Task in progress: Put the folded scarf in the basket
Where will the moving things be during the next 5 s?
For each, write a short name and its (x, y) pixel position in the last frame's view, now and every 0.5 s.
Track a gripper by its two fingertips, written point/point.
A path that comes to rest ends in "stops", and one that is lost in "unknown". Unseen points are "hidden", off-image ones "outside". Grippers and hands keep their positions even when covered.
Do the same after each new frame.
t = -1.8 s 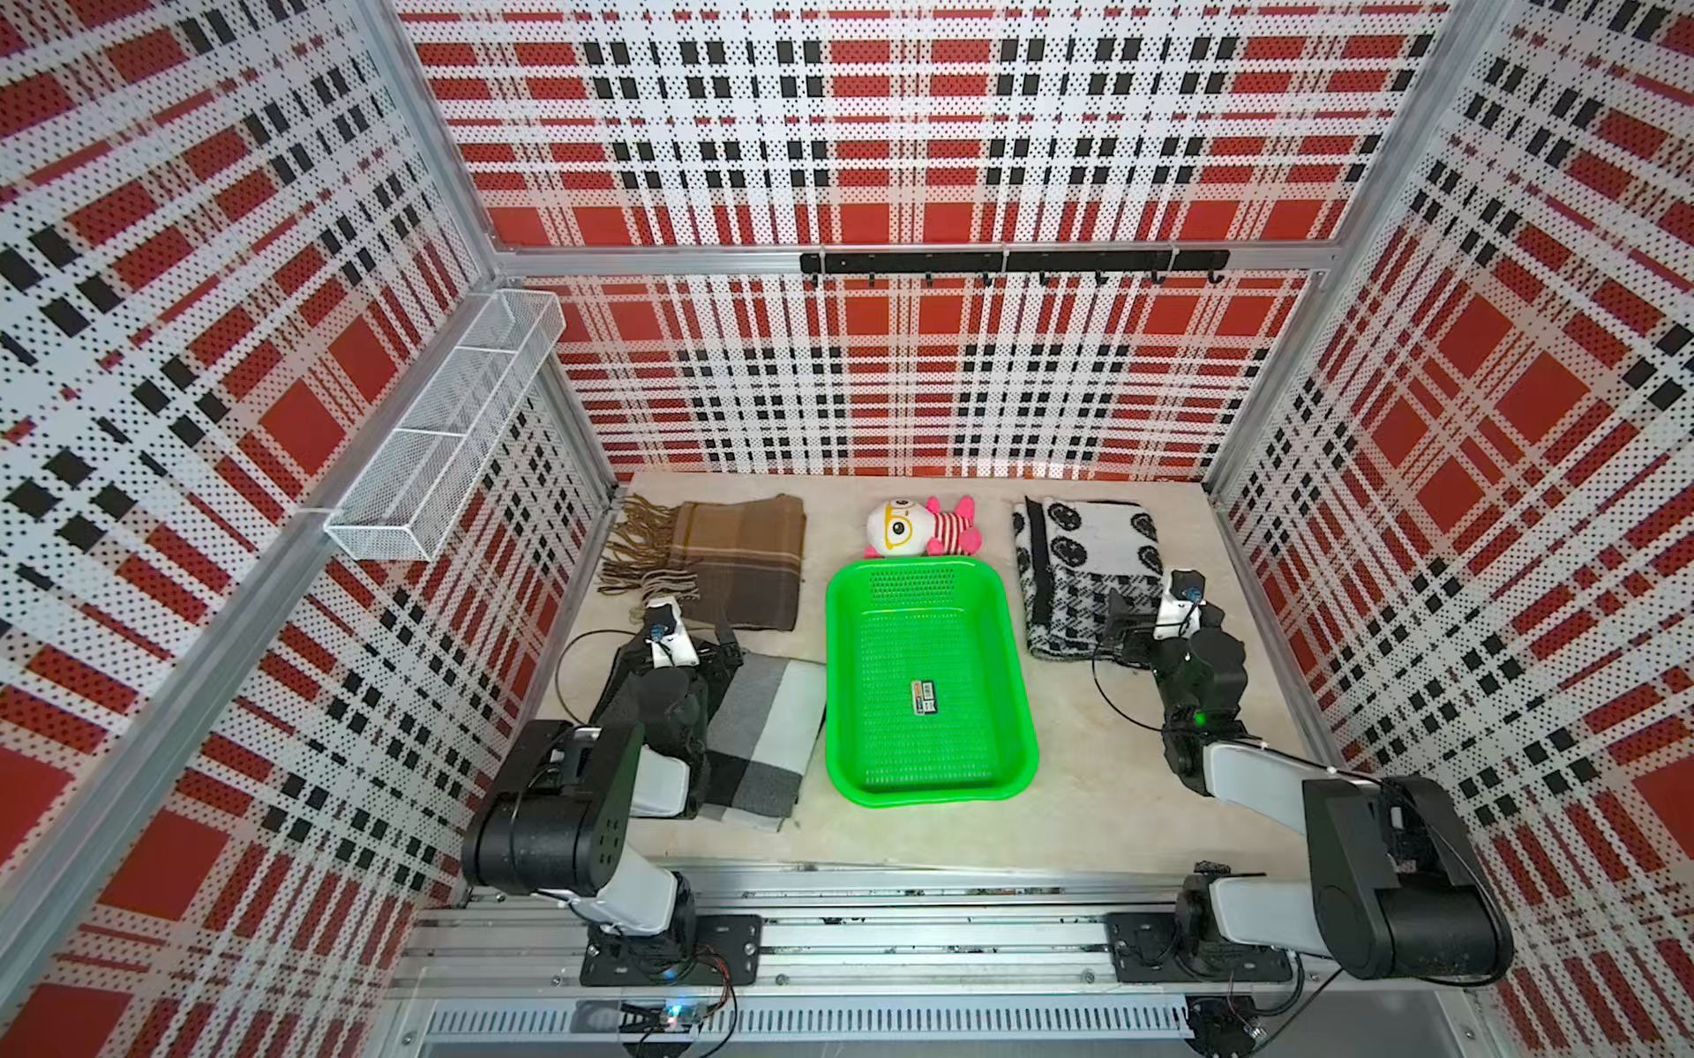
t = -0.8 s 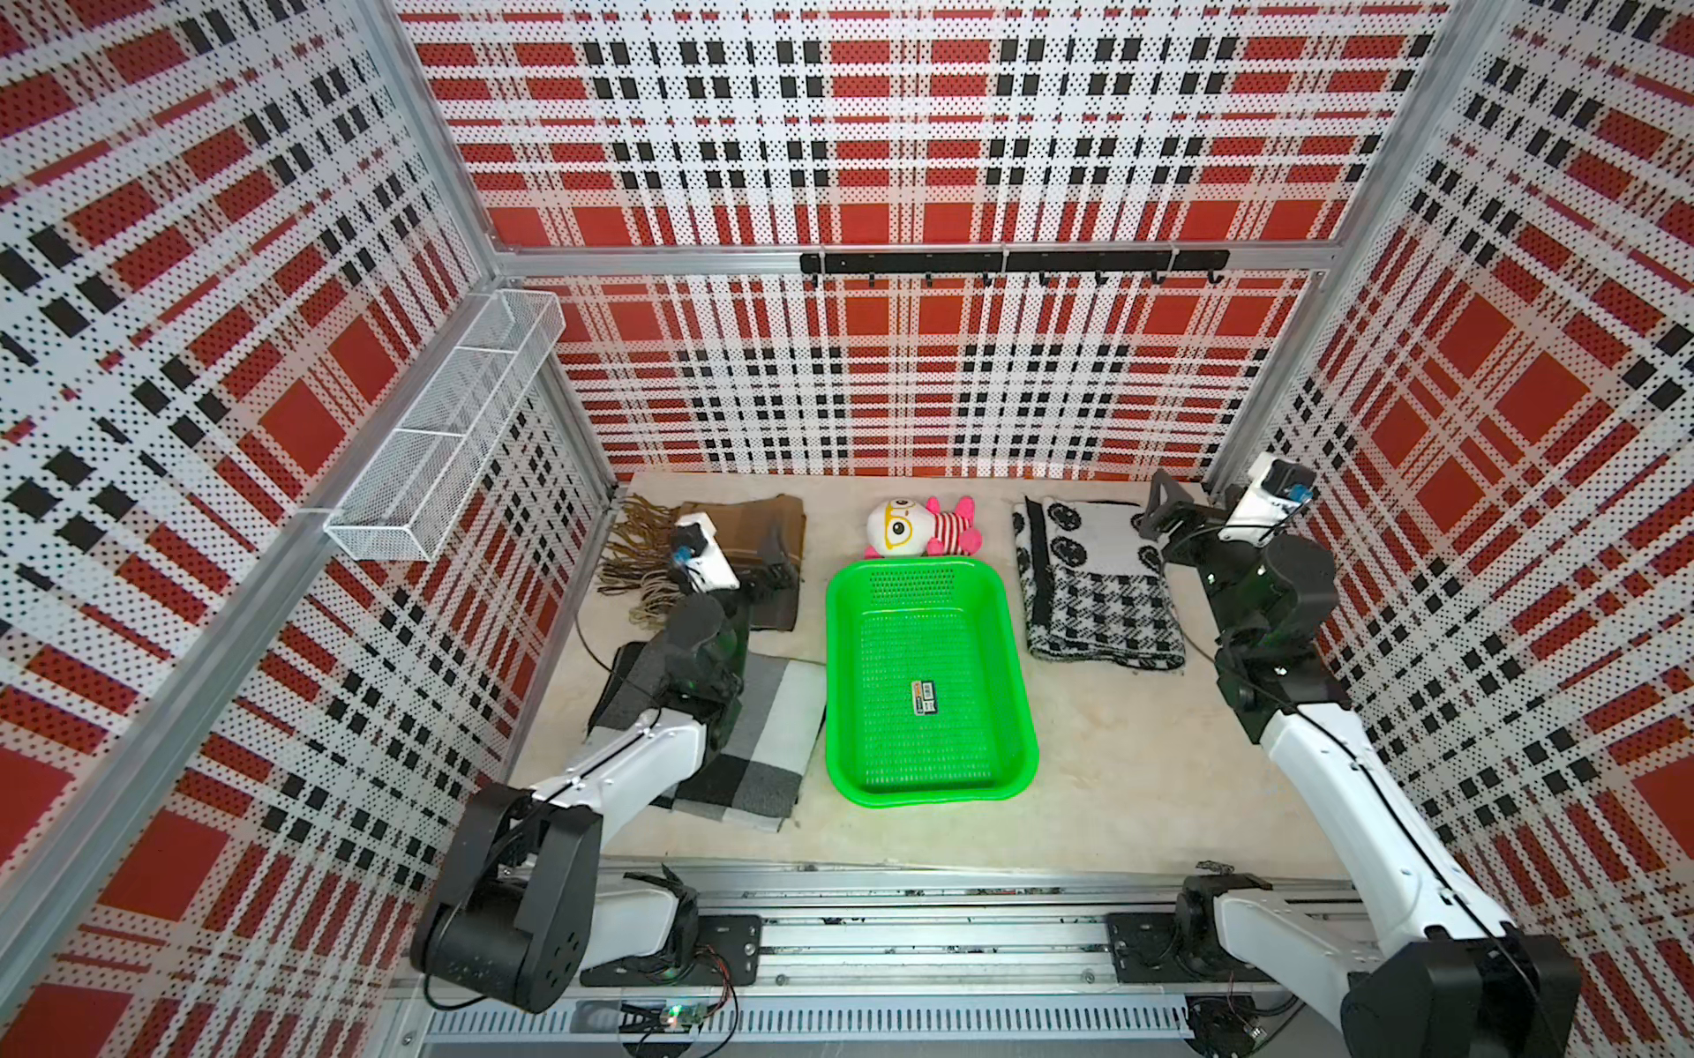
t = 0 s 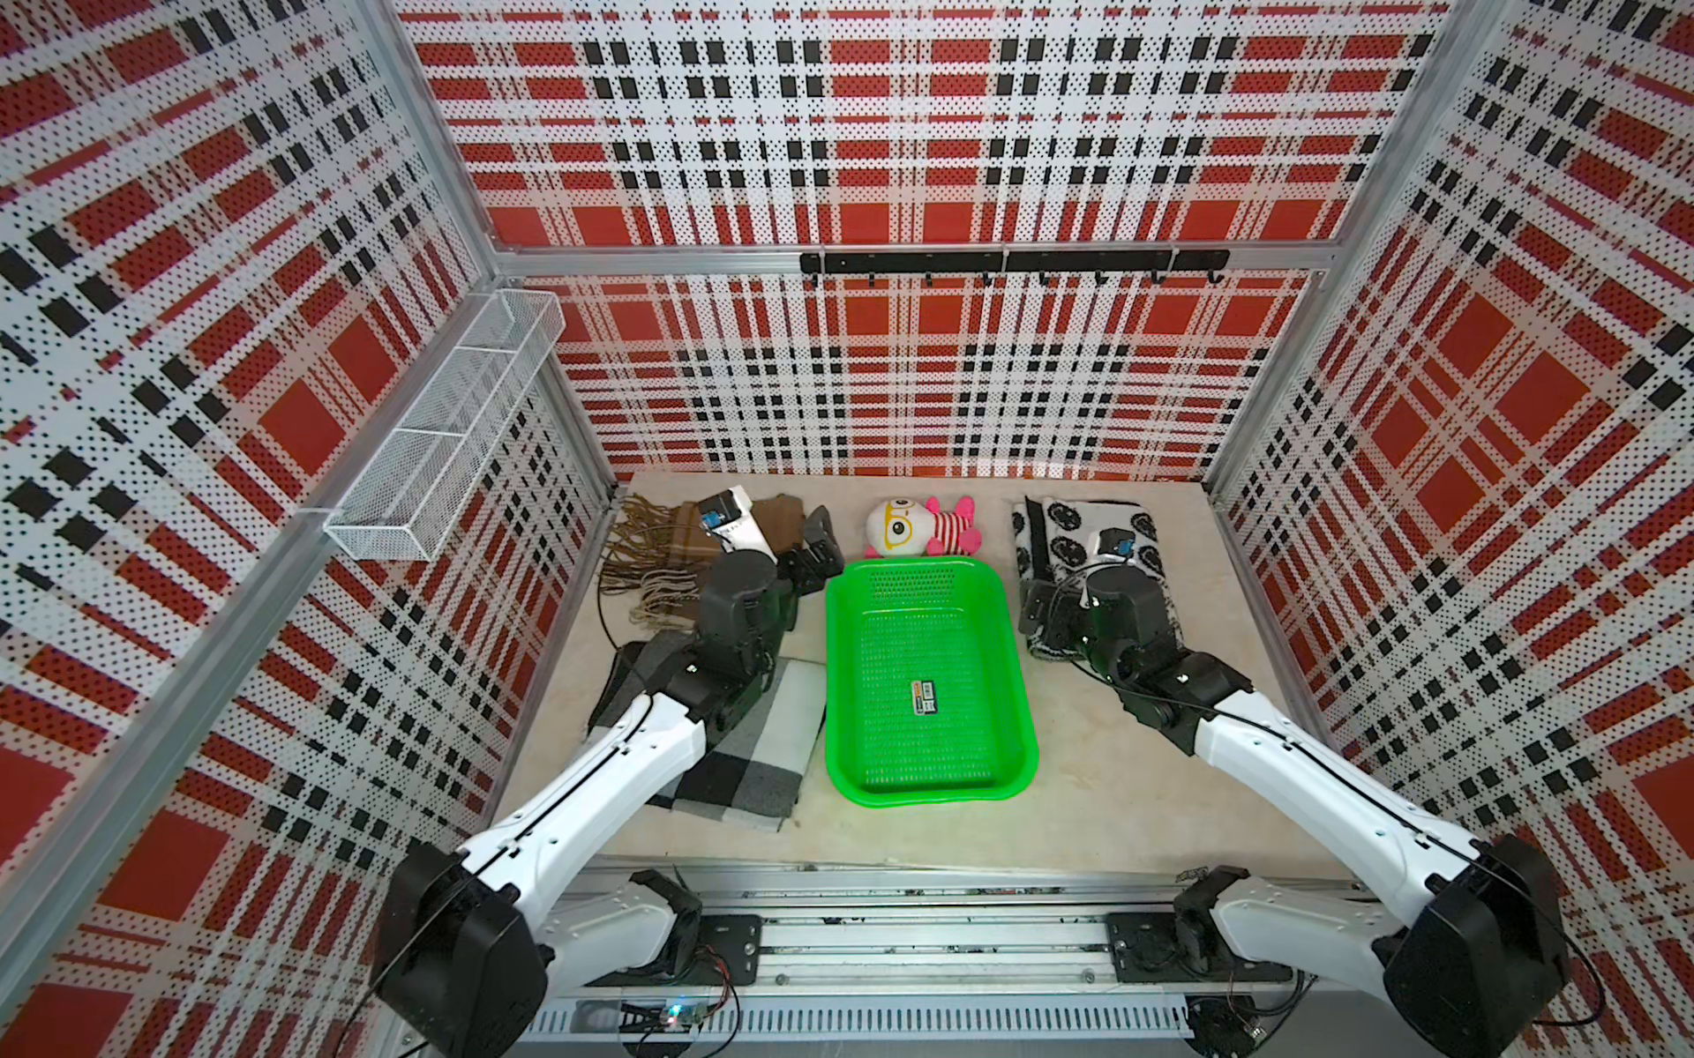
robot's left gripper: (763, 535)/(826, 513) (741, 563)/(799, 544) (786, 633)/(832, 622) (815, 651)/(854, 642) (818, 651)/(855, 642) (810, 648)/(853, 634) (834, 693)/(875, 674) (847, 708)/(887, 687) (830, 728)/(876, 707) (805, 705)/(855, 681) (767, 669)/(816, 642)
robot's right gripper: (1025, 587)/(1087, 601) (1039, 589)/(1102, 606) (1000, 656)/(1047, 665) (995, 672)/(1018, 676) (1002, 670)/(1012, 673) (1000, 691)/(1009, 697) (1001, 701)/(1010, 711) (1009, 667)/(1052, 709) (1041, 605)/(1093, 636) (991, 553)/(1035, 552) (942, 565)/(969, 554)

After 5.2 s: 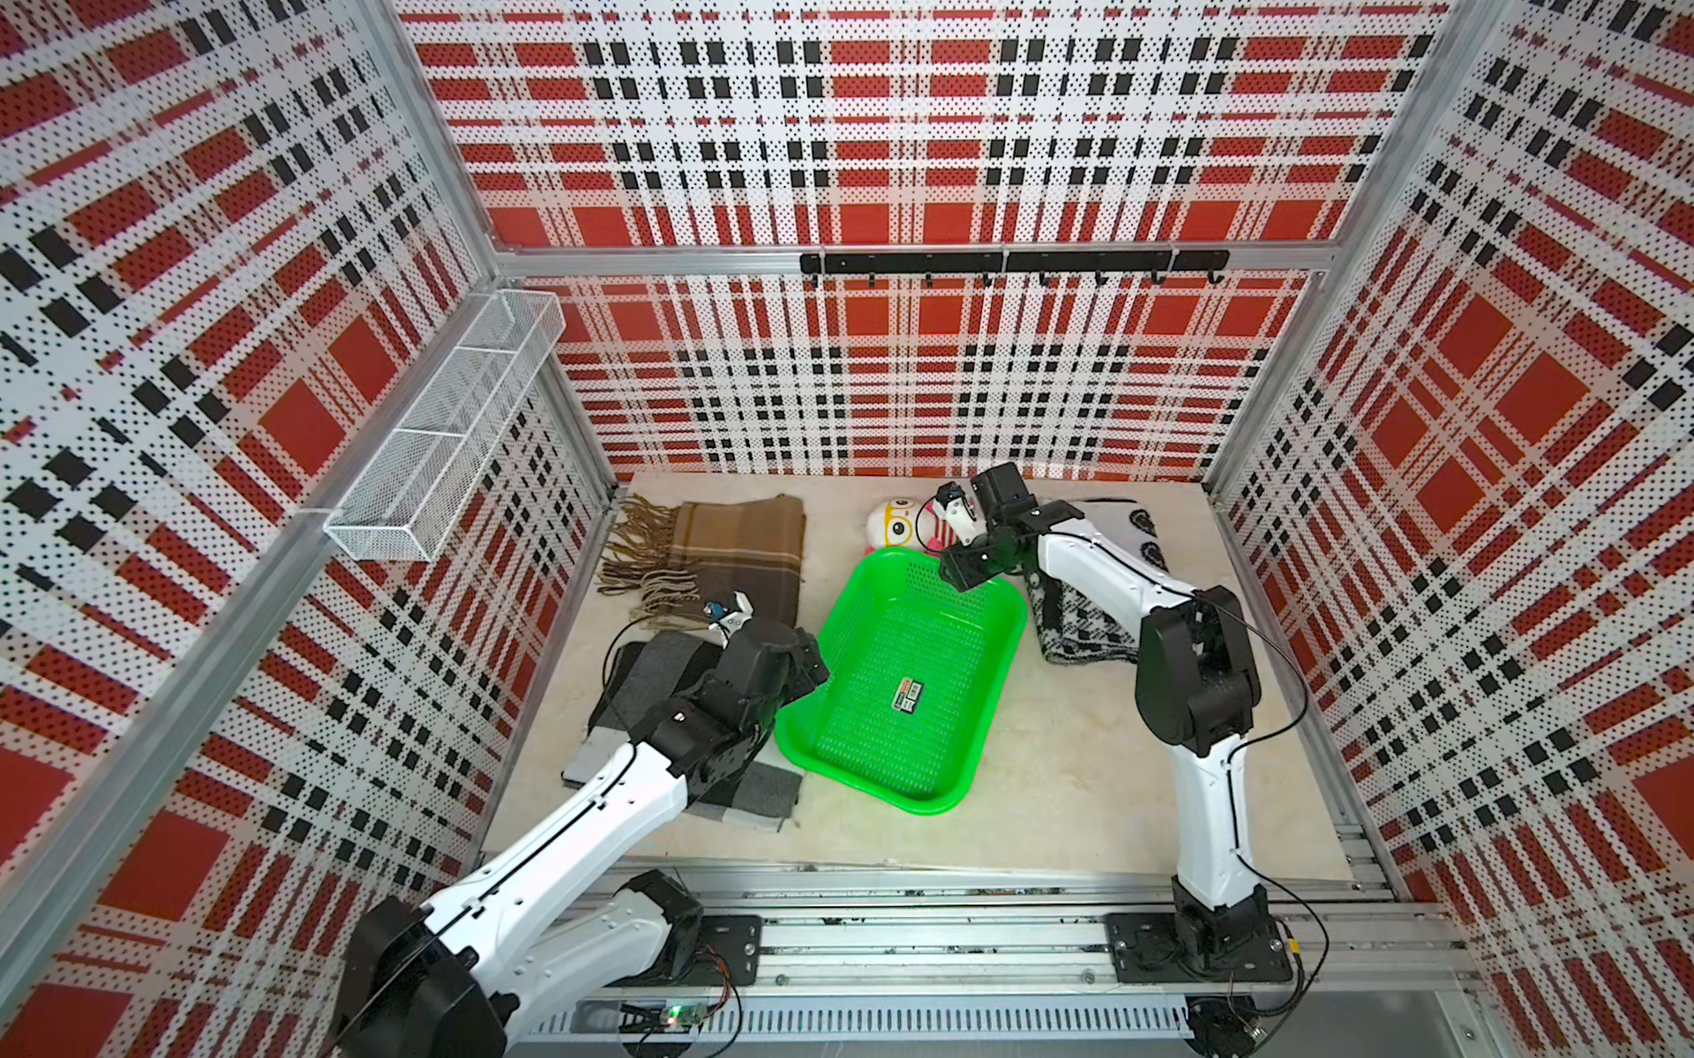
green plastic basket: (908, 680) (924, 653) (939, 627) (951, 620) (956, 617) stops
grey and black checked scarf: (694, 722) (694, 714) (694, 705) (694, 704) (694, 705) (694, 706) (694, 706) (696, 706) (699, 704) (704, 702) (717, 695)
robot's left gripper: (763, 667)/(812, 641) (766, 666)/(815, 640) (758, 670)/(805, 645) (719, 672)/(762, 640) (632, 677)/(668, 634) (603, 683)/(637, 636) (603, 681)/(638, 636) (603, 682)/(639, 636) (611, 687)/(646, 641) (610, 716)/(641, 662) (617, 744)/(647, 683)
robot's right gripper: (941, 574)/(963, 564) (979, 592)/(991, 587) (1046, 614)/(1057, 612) (1049, 631)/(1098, 622) (807, 628)/(861, 612) (752, 688)/(805, 684) (765, 704)/(818, 705) (754, 703)/(792, 704) (776, 704)/(781, 704) (778, 654)/(784, 653) (788, 654)/(794, 654)

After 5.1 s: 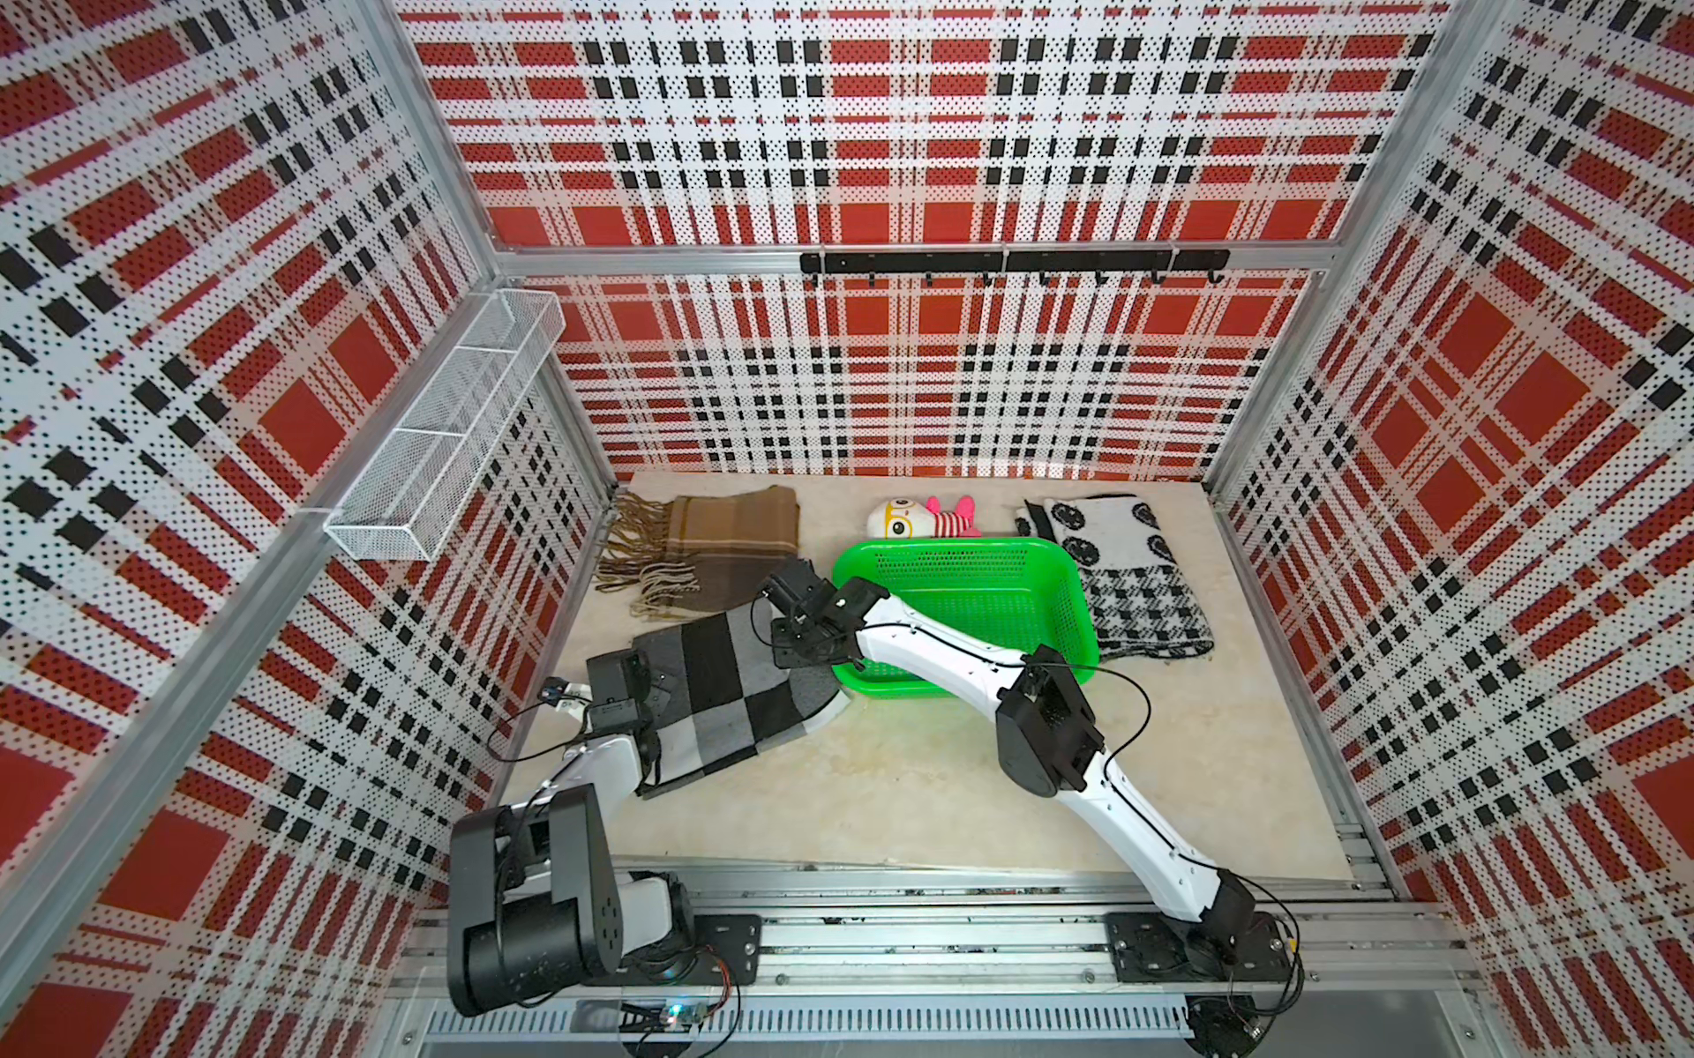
grey and black checked scarf: (720, 693) (726, 692) (732, 691) (742, 673) (845, 629) (940, 616) (961, 619) stops
robot's left gripper: (618, 741)/(648, 680) (651, 711)/(657, 700) (662, 693)/(665, 689) (656, 647)/(659, 643) (774, 565)/(779, 562) (882, 558)/(886, 557) (896, 573)/(900, 571) (888, 598)/(893, 597) (874, 611)/(878, 610) (867, 613)/(878, 608) (834, 565)/(858, 551)
robot's right gripper: (788, 654)/(793, 653) (787, 653)/(793, 652) (781, 659)/(787, 658) (761, 644)/(767, 643) (856, 603)/(862, 603) (983, 607)/(989, 607) (1014, 605)/(1019, 605) (1020, 615)/(1026, 615) (1023, 620)/(1029, 621) (1014, 620)/(1046, 621) (1018, 585)/(1061, 592)

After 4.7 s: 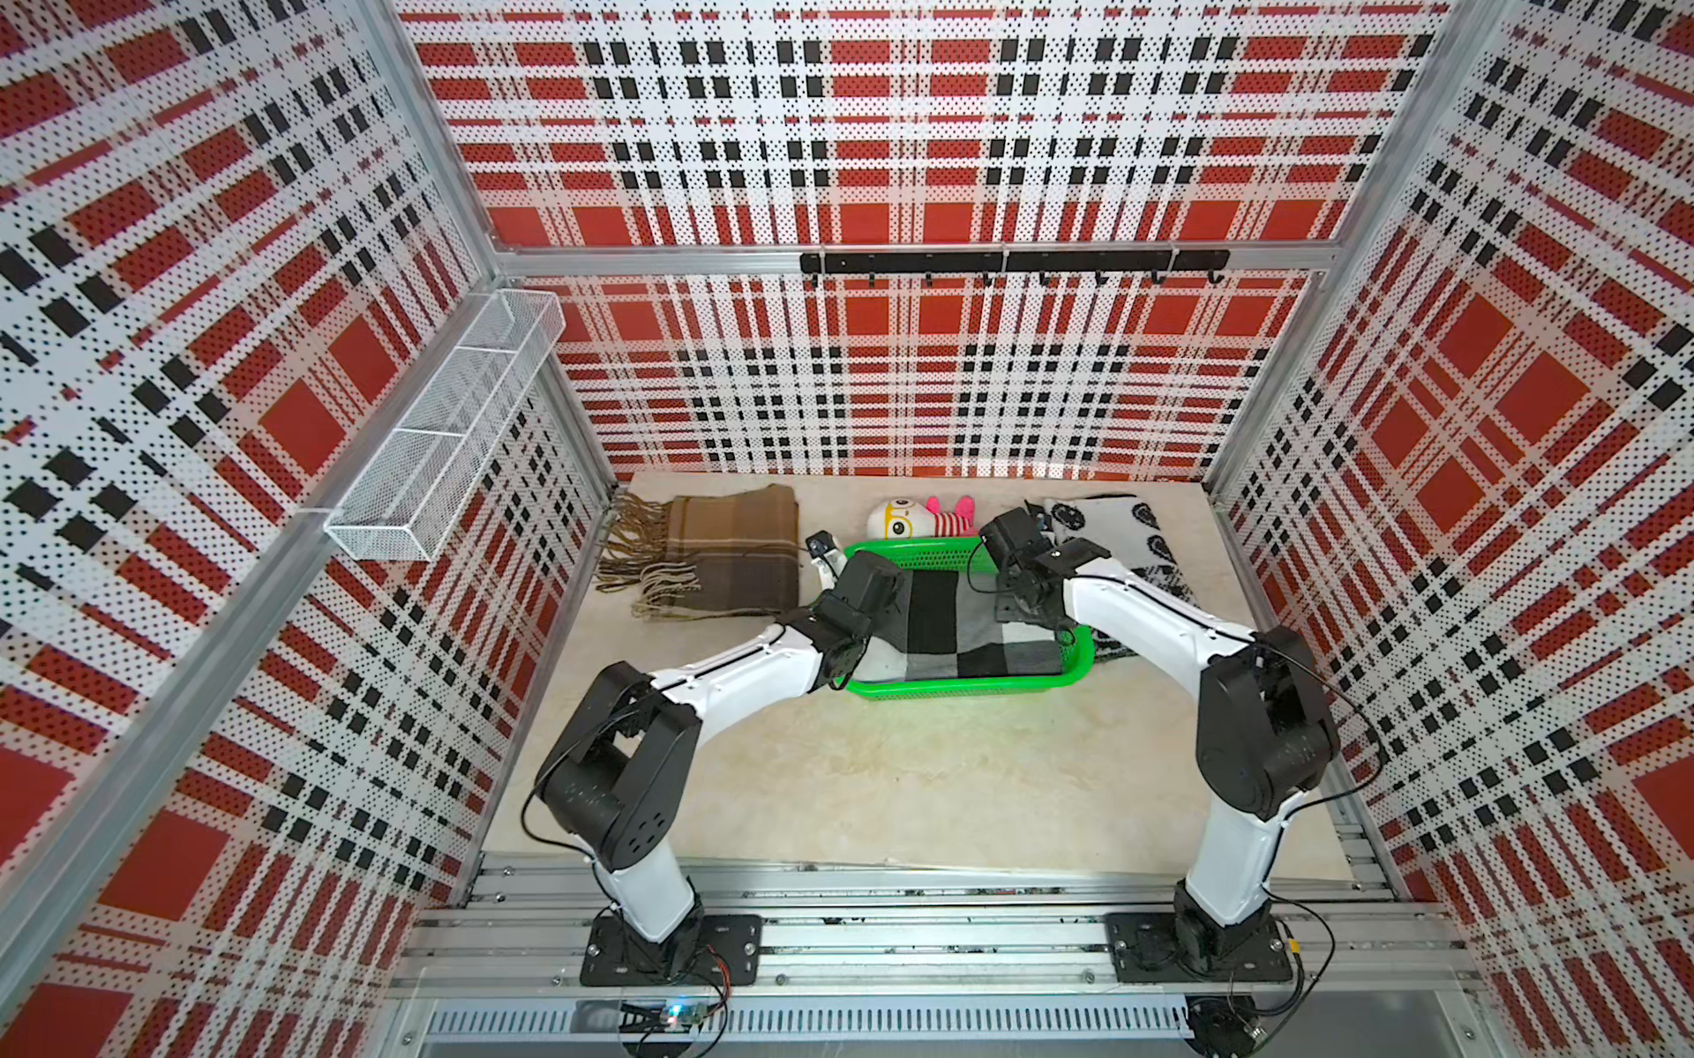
brown fringed scarf: (704, 550) (704, 550) (704, 550) (704, 550) (704, 550) (717, 611) (731, 628) (733, 649) (723, 659) stops
robot's left gripper: (854, 601)/(880, 588) (813, 558)/(833, 545) (876, 584)/(897, 574) (750, 549)/(766, 535) (713, 561)/(725, 549) (726, 623)/(736, 612) (731, 622)/(741, 609) (729, 595)/(736, 588) (671, 654)/(675, 646) (665, 617)/(676, 601) (643, 635)/(663, 610)
robot's right gripper: (1014, 604)/(1058, 608) (1008, 590)/(1042, 596) (988, 642)/(1018, 644) (981, 608)/(1022, 614) (922, 626)/(964, 625) (845, 689)/(889, 681) (773, 728)/(814, 723) (742, 722)/(784, 723) (742, 668)/(780, 672) (756, 669)/(800, 672) (754, 649)/(795, 658)

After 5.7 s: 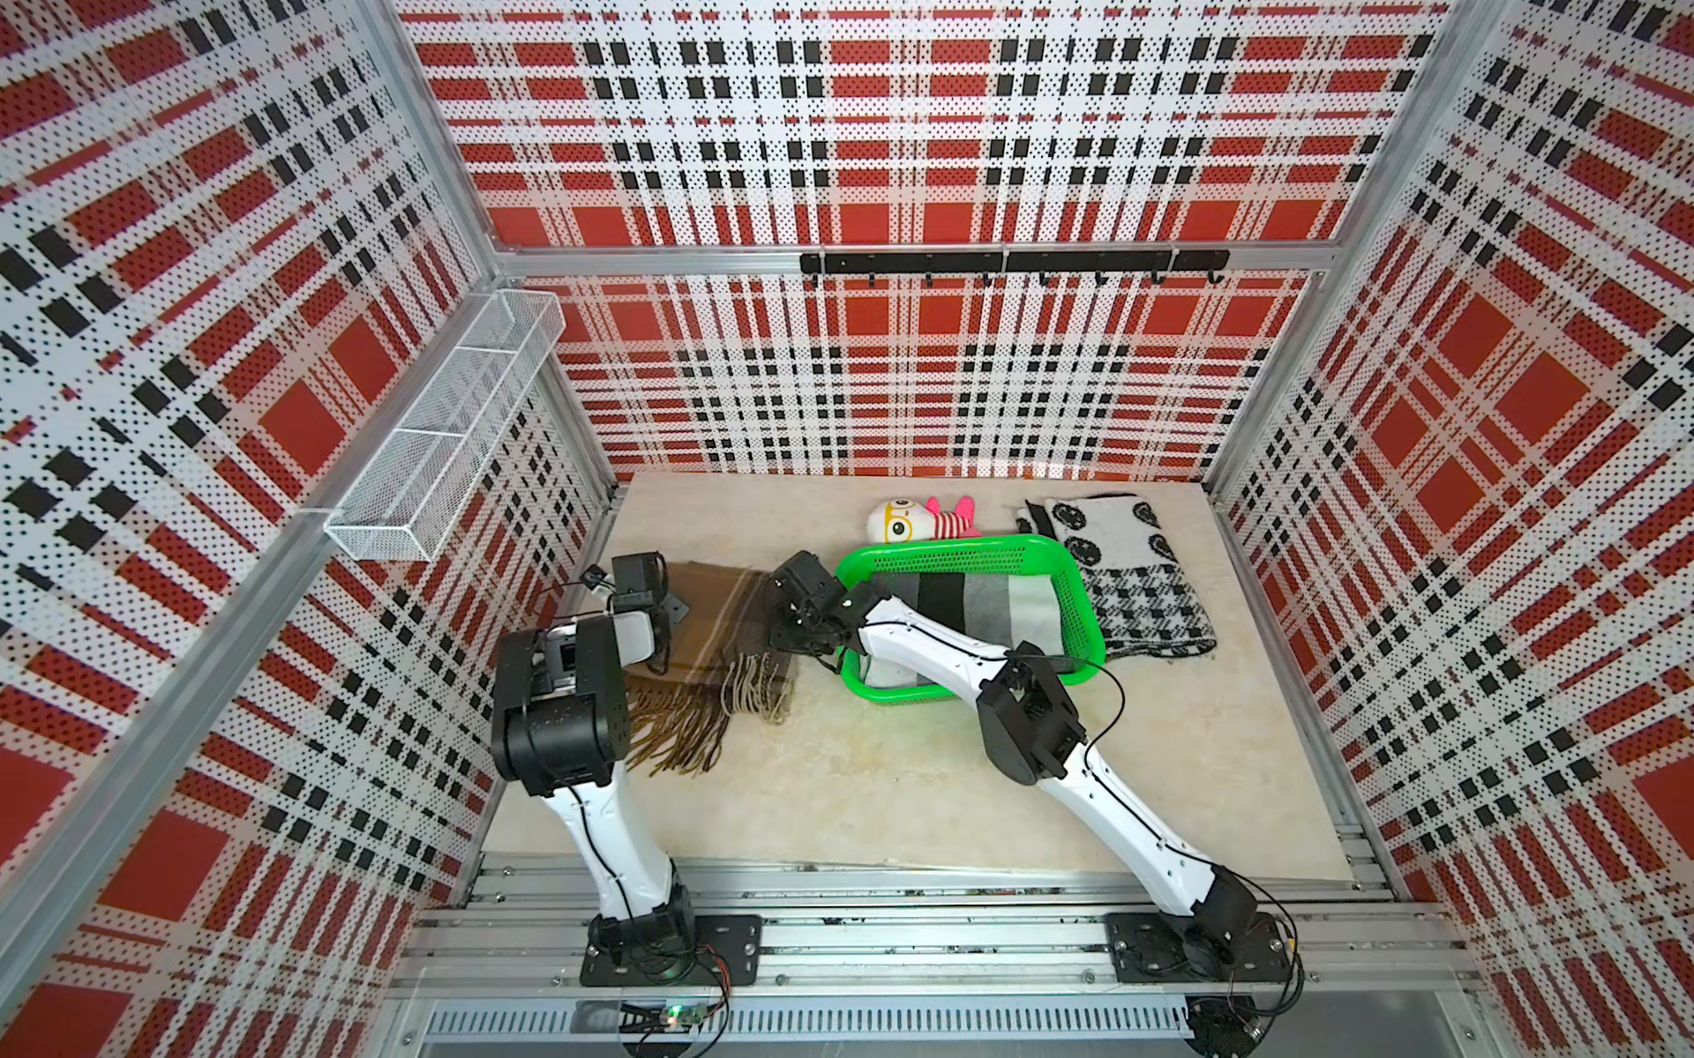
brown fringed scarf: (712, 653) (714, 655) (715, 654) (727, 639) (772, 621) (860, 581) (936, 559) (974, 595) (975, 608) stops
robot's left gripper: (647, 631)/(670, 604) (670, 620)/(673, 617) (675, 609)/(677, 606) (671, 593)/(673, 590) (740, 573)/(743, 570) (830, 516)/(833, 514) (923, 468)/(926, 466) (935, 554)/(938, 552) (918, 595)/(921, 593) (905, 604)/(908, 602) (887, 588)/(913, 578)
robot's right gripper: (767, 636)/(787, 640) (773, 638)/(776, 638) (774, 630)/(777, 630) (768, 607)/(771, 607) (815, 609)/(818, 609) (901, 567)/(904, 568) (993, 500)/(996, 500) (1015, 562)/(1019, 562) (1015, 588)/(1018, 589) (1017, 606)/(1021, 607) (1014, 597)/(1054, 602)

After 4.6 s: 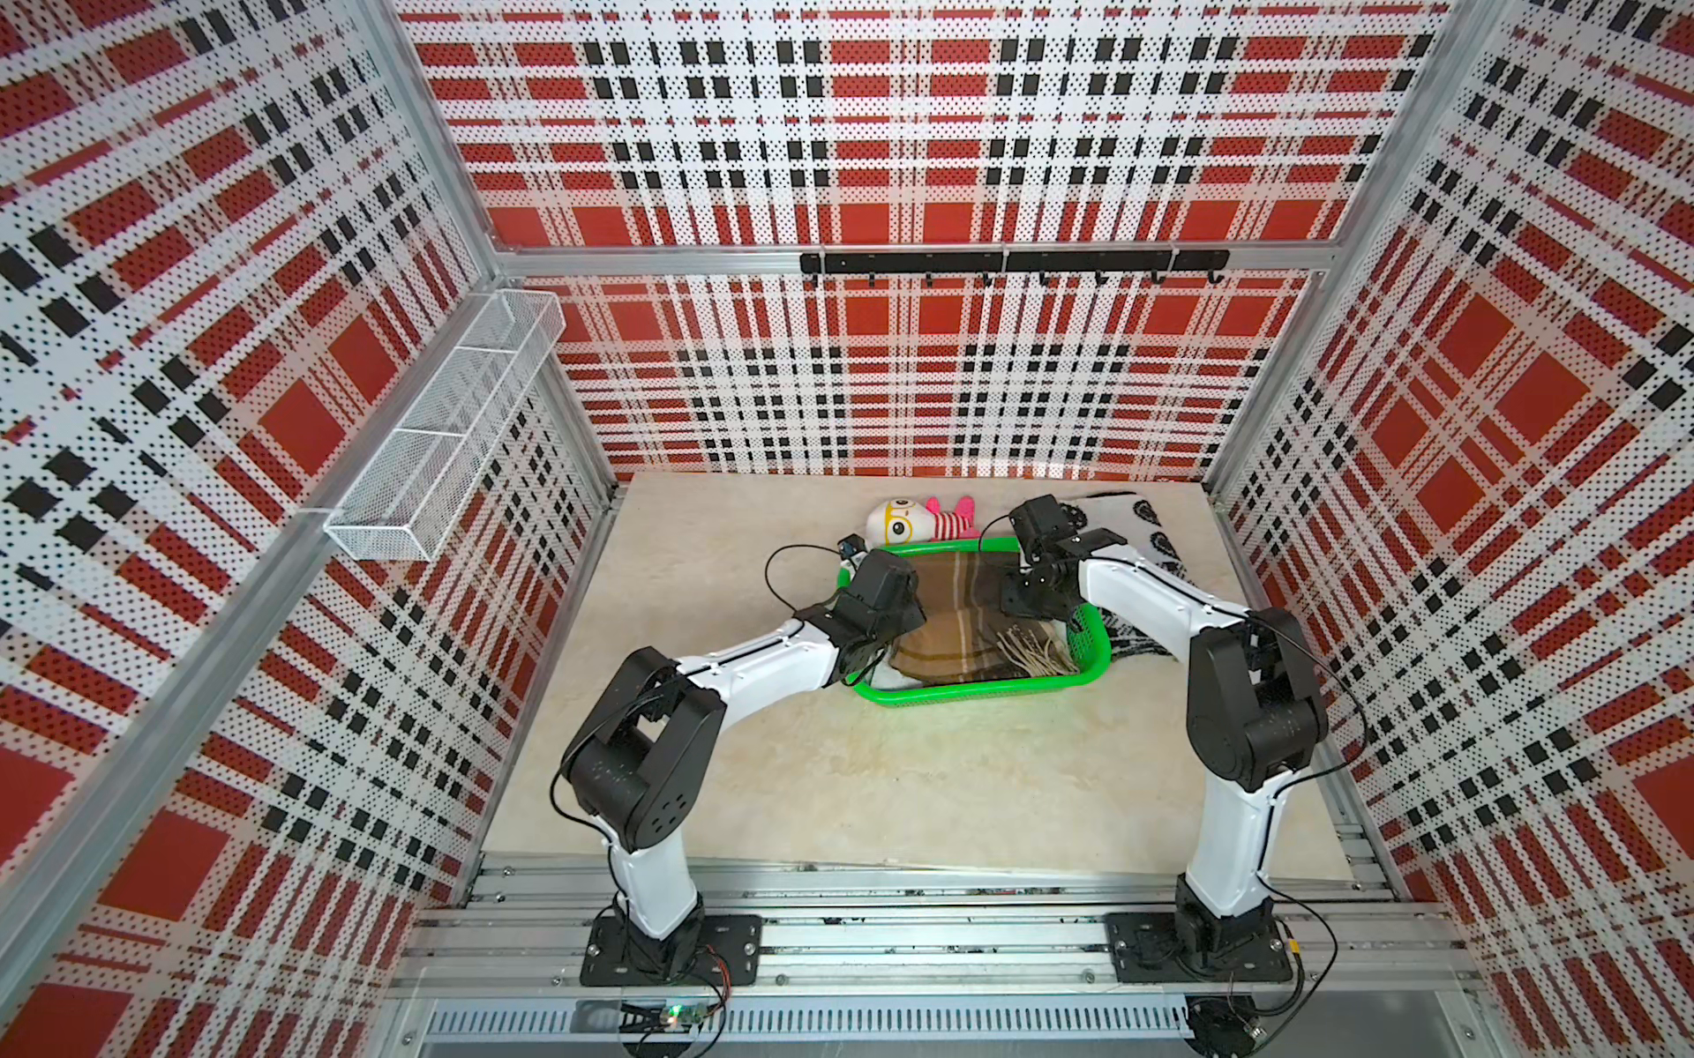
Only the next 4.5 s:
green plastic basket: (974, 616) (974, 616) (954, 617) (868, 617) (847, 608) stops
grey and black checked scarf: (969, 630) (969, 630) (949, 630) (866, 627) (847, 619) stops
brown fringed scarf: (971, 616) (968, 616) (943, 617) (858, 617) (839, 611) stops
black and white smiley scarf: (1122, 574) (1122, 574) (1122, 575) (1118, 585) (1114, 609) (1114, 620) (1123, 660) (1130, 696) stops
robot's left gripper: (899, 603)/(906, 600) (921, 569)/(947, 561) (943, 624)/(962, 618) (835, 616)/(852, 606) (845, 588)/(867, 578) (900, 585)/(923, 578) (930, 561)/(954, 554) (1048, 592)/(1092, 595) (1024, 610)/(1073, 617) (1041, 645)/(1085, 656)
robot's right gripper: (1014, 606)/(1023, 608) (1021, 578)/(1062, 585) (1102, 552)/(1140, 572) (1075, 581)/(1106, 600) (1076, 625)/(1113, 643) (1036, 546)/(1067, 562) (1011, 654)/(1048, 660) (1099, 629)/(1146, 652) (1186, 649)/(1234, 692) (1192, 649)/(1240, 693)

